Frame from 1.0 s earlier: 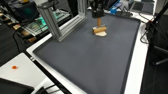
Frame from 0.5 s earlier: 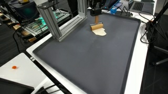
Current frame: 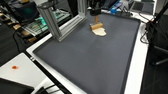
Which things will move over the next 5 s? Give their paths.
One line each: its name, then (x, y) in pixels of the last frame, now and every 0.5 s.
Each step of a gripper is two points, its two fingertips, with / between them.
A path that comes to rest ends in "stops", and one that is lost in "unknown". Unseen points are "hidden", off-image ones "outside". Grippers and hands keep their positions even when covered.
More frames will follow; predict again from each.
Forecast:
wooden dough roller: (96, 24) (95, 24) (94, 23) (93, 19) (90, 12) (86, 7) (82, 4) (79, 4) (78, 5) (76, 5) (76, 5)
black robot gripper: (97, 14)/(95, 11) (95, 15)/(93, 12) (94, 13)/(92, 11) (93, 8)/(91, 6) outside outside outside outside outside outside outside

